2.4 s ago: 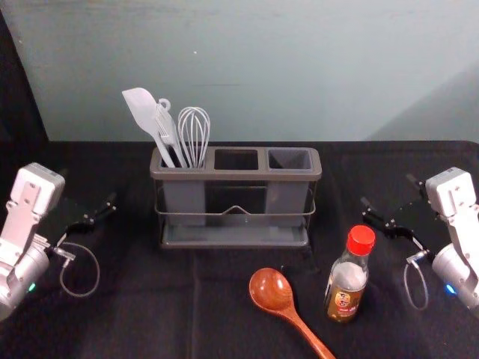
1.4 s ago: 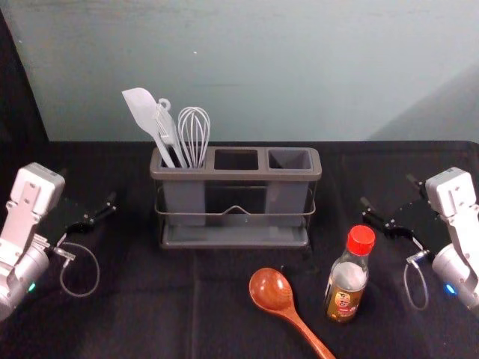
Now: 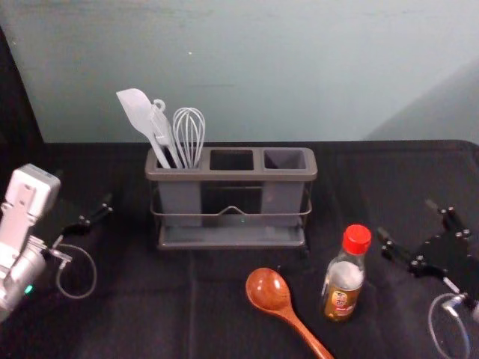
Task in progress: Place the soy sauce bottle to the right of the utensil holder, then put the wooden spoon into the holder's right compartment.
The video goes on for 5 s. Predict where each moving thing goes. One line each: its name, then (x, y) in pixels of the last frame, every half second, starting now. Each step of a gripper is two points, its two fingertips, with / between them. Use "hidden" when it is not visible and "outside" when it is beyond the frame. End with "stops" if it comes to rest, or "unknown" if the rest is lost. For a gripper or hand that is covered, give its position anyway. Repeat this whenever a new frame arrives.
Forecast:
soy sauce bottle with red cap: (348, 277) (348, 277) (348, 277) (348, 277) (349, 276) (356, 263) (361, 229) (354, 203) (347, 201) (341, 198) (338, 199)
robot's right gripper: (383, 232)/(428, 205) (385, 229)/(433, 201) (347, 230)/(393, 199) (323, 238)/(366, 210) (327, 234)/(357, 215) (342, 224)/(359, 213) (352, 183)/(368, 173) (339, 151)/(354, 143) (330, 152)/(345, 145) (332, 154)/(347, 147) (330, 147)/(361, 133)

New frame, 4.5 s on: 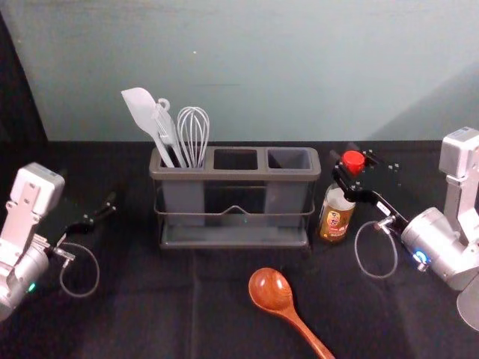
robot's right gripper: (332, 154)/(347, 147) (330, 147)/(361, 133) (311, 161)/(354, 133) (261, 246)/(300, 213) (251, 274)/(288, 242) (252, 272)/(288, 240) (253, 289)/(292, 257) (254, 314)/(294, 284) (251, 297)/(292, 272) (243, 295)/(284, 271) (244, 300)/(284, 275)

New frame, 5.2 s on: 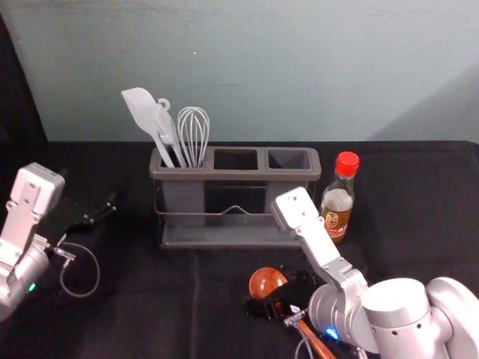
wooden spoon: (287, 310) (300, 301) (317, 287) (344, 259) (372, 230) (372, 227) (363, 205) (319, 139) (293, 89) (278, 67) (272, 90)
robot's right gripper: (245, 301)/(284, 276) (254, 296)/(288, 274) (275, 267)/(313, 246) (327, 209)/(376, 191) (328, 190)/(381, 168) (328, 191)/(381, 169) (329, 166)/(381, 146) (276, 106)/(322, 84) (253, 52)/(296, 31) (241, 31)/(283, 14) (238, 54)/(277, 39)

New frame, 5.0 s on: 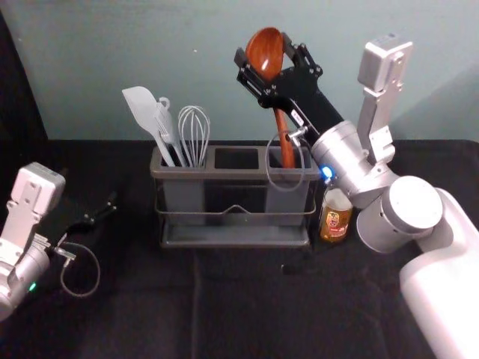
wooden spoon: (272, 90) (276, 126) (277, 145) (277, 152) stops
robot's right gripper: (238, 54)/(277, 39) (244, 96)/(281, 83) (249, 111)/(286, 98) (247, 112)/(291, 96) (252, 89)/(298, 73) (304, 39)/(358, 21) (388, 68)/(443, 52) (394, 142)/(442, 125) (380, 170)/(424, 155) stops

